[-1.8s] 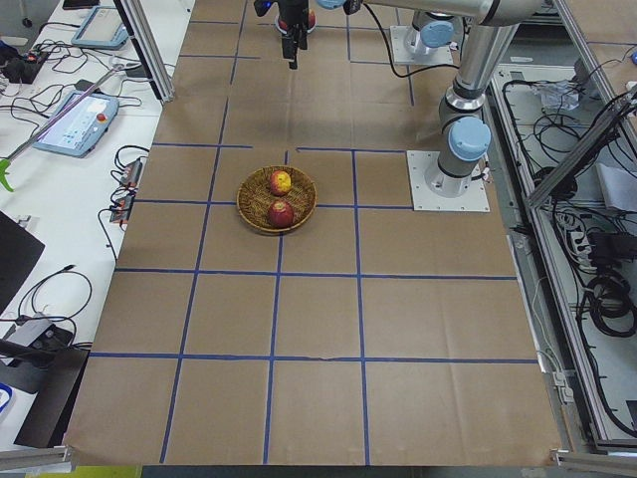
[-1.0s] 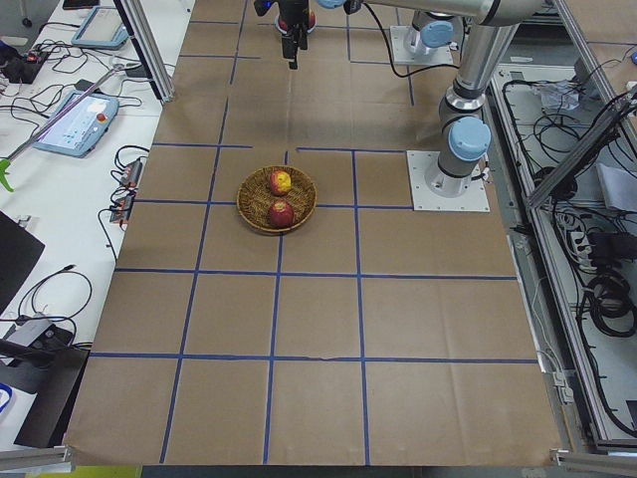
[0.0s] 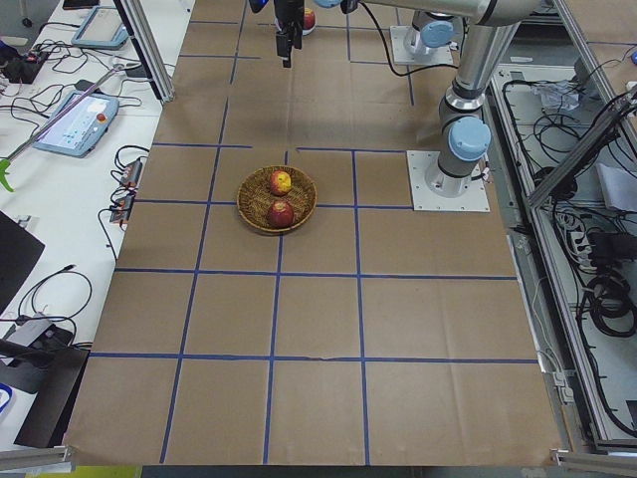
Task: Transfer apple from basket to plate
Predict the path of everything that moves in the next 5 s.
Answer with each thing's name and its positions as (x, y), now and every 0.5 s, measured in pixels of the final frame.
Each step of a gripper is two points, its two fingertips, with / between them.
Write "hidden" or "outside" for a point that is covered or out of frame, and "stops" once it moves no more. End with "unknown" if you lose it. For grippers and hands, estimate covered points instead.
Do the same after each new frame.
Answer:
red-yellow apple: (280, 182) (280, 182) (280, 182) (280, 182) (280, 182) (280, 182) (280, 182) (282, 136) (284, 87) stops
robot's left gripper: (288, 68)/(298, 50) (289, 73)/(298, 55) (280, 106)/(291, 88) (274, 155)/(286, 137) (271, 182)/(283, 163) (272, 193)/(283, 173) (276, 193)/(284, 178) (272, 149)/(278, 139) (281, 95)/(285, 86) (288, 95)/(292, 86) (288, 99)/(291, 91)

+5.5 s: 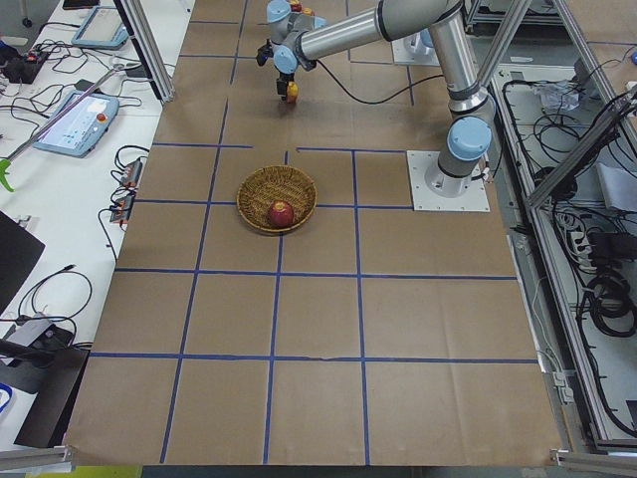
red-yellow apple: (289, 92) (289, 92) (289, 92) (289, 92) (289, 92) (289, 92) (289, 92) (289, 92) (289, 92) (287, 80) (285, 68)
robot's left gripper: (286, 99)/(292, 86) (284, 80)/(291, 65) (302, 70)/(308, 51) (312, 73)/(315, 52) (314, 68)/(318, 47) stops
robot's right gripper: outside outside outside outside (296, 24)/(299, 9) (289, 65)/(293, 50) (288, 88)/(292, 73) (288, 94)/(291, 78) (288, 98)/(291, 82) (286, 94)/(288, 84) (282, 71)/(284, 62)

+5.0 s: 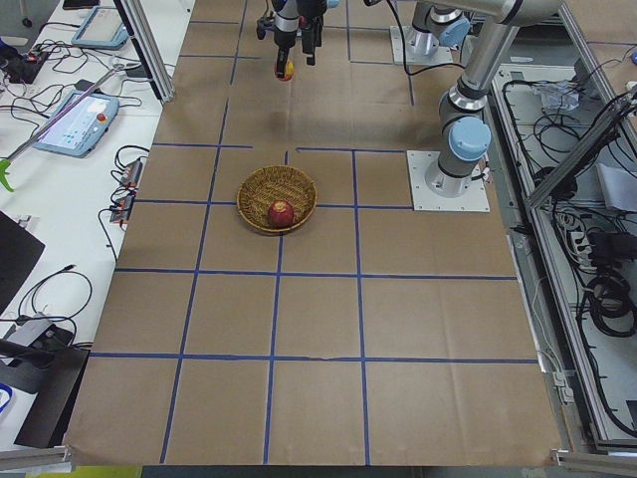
red-yellow apple: (285, 70) (287, 48) (290, 27) (293, 6) stops
robot's right gripper: (282, 74)/(284, 65) (279, 26)/(281, 17) outside outside outside (294, 1)/outside outside outside outside outside outside

